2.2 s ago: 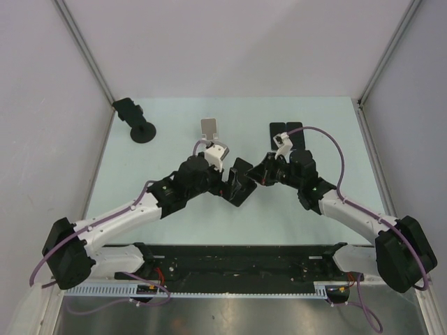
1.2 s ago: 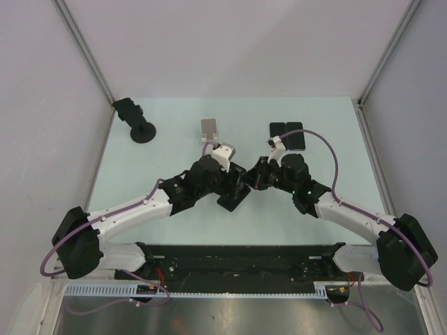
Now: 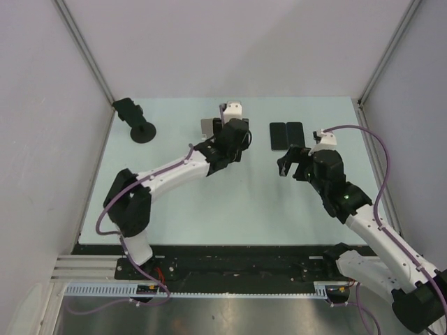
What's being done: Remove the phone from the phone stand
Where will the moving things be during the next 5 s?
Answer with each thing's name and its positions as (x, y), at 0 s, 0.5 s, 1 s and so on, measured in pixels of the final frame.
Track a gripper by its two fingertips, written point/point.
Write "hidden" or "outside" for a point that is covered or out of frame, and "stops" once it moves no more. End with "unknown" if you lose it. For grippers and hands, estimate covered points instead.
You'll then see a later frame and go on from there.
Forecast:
black folding phone stand: (233, 142) (231, 134) stops
robot's left gripper: (224, 134)/(241, 134) (223, 126)/(239, 124) (222, 130)/(237, 128) (221, 131)/(238, 129) (219, 117)/(242, 113) (160, 108)/(184, 101) (108, 116)/(131, 107) (108, 108)/(131, 101) (117, 102)/(138, 95) (117, 101)/(137, 91) (124, 104)/(139, 97)

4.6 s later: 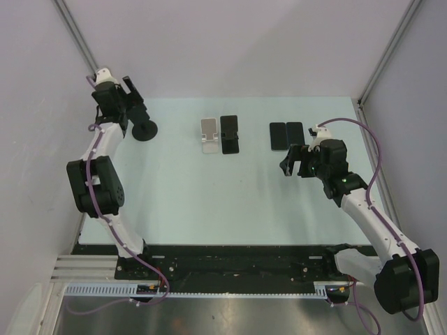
black round-base phone stand: (141, 124) (141, 124) (177, 149) (208, 175) (220, 194) stops
black phone: (131, 109) (131, 109) (168, 134) (200, 162) (214, 183) stops
robot's left gripper: (118, 102)/(138, 93) (124, 105)/(140, 98) (148, 121)/(165, 118) (199, 153)/(215, 158) (211, 168)/(226, 177) (210, 171)/(225, 179) (207, 170)/(224, 180) (204, 172)/(222, 181) (206, 172)/(222, 180) stops
robot's right gripper: (281, 164)/(303, 163) (281, 164)/(302, 163) (275, 165)/(296, 162) (247, 180)/(266, 169) (224, 195)/(239, 180) (217, 195)/(224, 186) (218, 193)/(220, 190) (217, 194)/(220, 190) (217, 193)/(220, 189) (219, 192)/(222, 189) (223, 192)/(225, 189)

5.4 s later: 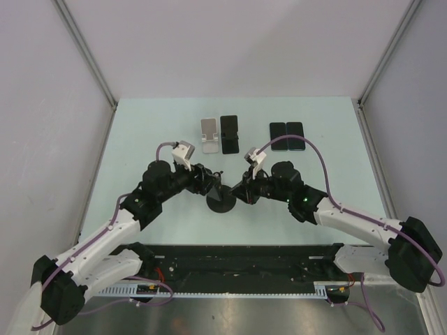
black phone: (210, 184) (211, 185) (212, 186) (212, 186) (214, 187) (217, 186) (219, 184) stops
robot's left gripper: (203, 170)/(218, 177) (203, 172)/(219, 178) (204, 173)/(220, 179) (204, 172)/(220, 178) (208, 173)/(221, 181) (207, 177)/(207, 177) (207, 173)/(224, 184) (210, 169)/(228, 177) (217, 168)/(232, 174) (218, 168)/(232, 175) (218, 170)/(231, 178)
robot's right gripper: (229, 192)/(230, 190) (217, 198)/(231, 183) (214, 189)/(223, 180) (216, 186)/(220, 182) (221, 188)/(225, 184) (235, 180)/(238, 177) (230, 185)/(233, 182) (228, 187)/(231, 183) (226, 188)/(230, 185) (230, 186)/(234, 182) (231, 187)/(234, 184)

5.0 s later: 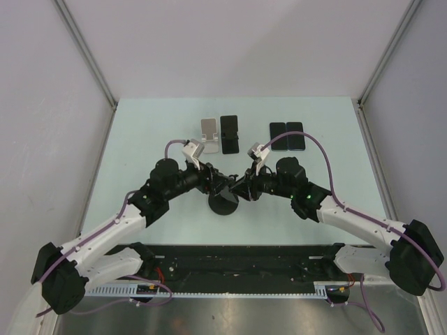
black phone: (221, 186) (219, 186) (218, 186) (217, 186) (215, 187) (212, 187) (211, 187) (209, 177) (199, 156) (194, 147) (204, 152)
robot's left gripper: (218, 170)/(231, 178) (215, 172)/(228, 179) (210, 175)/(228, 181) (214, 173)/(227, 177) (208, 173)/(222, 177) (204, 175)/(218, 178) (203, 173)/(217, 177) (202, 164)/(216, 171) (186, 138)/(203, 145) (181, 135)/(197, 137) (193, 143)/(206, 142)
robot's right gripper: (231, 187)/(234, 184) (228, 188)/(231, 185) (225, 187)/(229, 184) (224, 186)/(228, 183) (221, 189)/(225, 185) (220, 190)/(224, 186) (221, 191)/(224, 188) (226, 189)/(228, 186) (224, 192)/(227, 189) (225, 207)/(239, 193) (223, 185)/(238, 167)

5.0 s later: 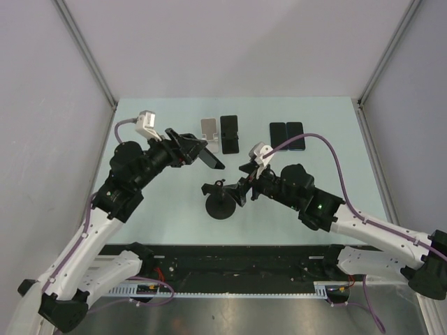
black phone: (204, 152) (213, 156) (219, 156) (289, 131) (324, 133) (318, 135) (312, 133) stops
robot's left gripper: (192, 143)/(206, 141) (206, 150)/(218, 147) (198, 147)/(215, 147) (156, 150)/(181, 154) (151, 158)/(178, 161) stops
robot's right gripper: (223, 186)/(239, 168) (219, 174)/(225, 167) (227, 167)/(227, 166) (293, 143)/(294, 143) (325, 143)/(325, 143) (318, 146)/(318, 146) (313, 140)/(313, 140) (314, 142)/(317, 143) (318, 141)/(326, 144) (321, 140)/(325, 141) (318, 137)/(320, 137)

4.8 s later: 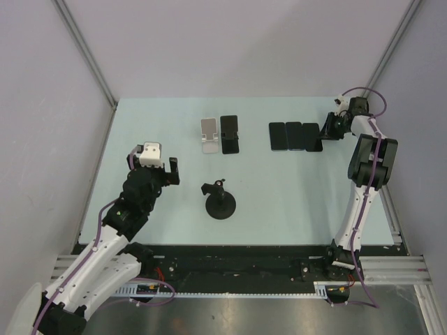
robot's left gripper: (149, 161)/(175, 162) (149, 161)/(176, 163) (151, 160)/(178, 163) (155, 160)/(181, 163) (155, 160)/(181, 163) (155, 160)/(181, 163) (155, 160)/(181, 163) (158, 160)/(184, 164) (181, 163)/(203, 174) (200, 174)/(217, 184) (206, 183)/(224, 188)
robot's right gripper: (318, 137)/(321, 138) (317, 136)/(320, 137) (320, 132)/(327, 136) (315, 153)/(317, 157) (315, 148)/(317, 152) (315, 146)/(317, 151) (315, 145)/(317, 149) (316, 143)/(320, 150) (318, 129)/(335, 138) (307, 142)/(332, 143) (310, 152)/(336, 151)

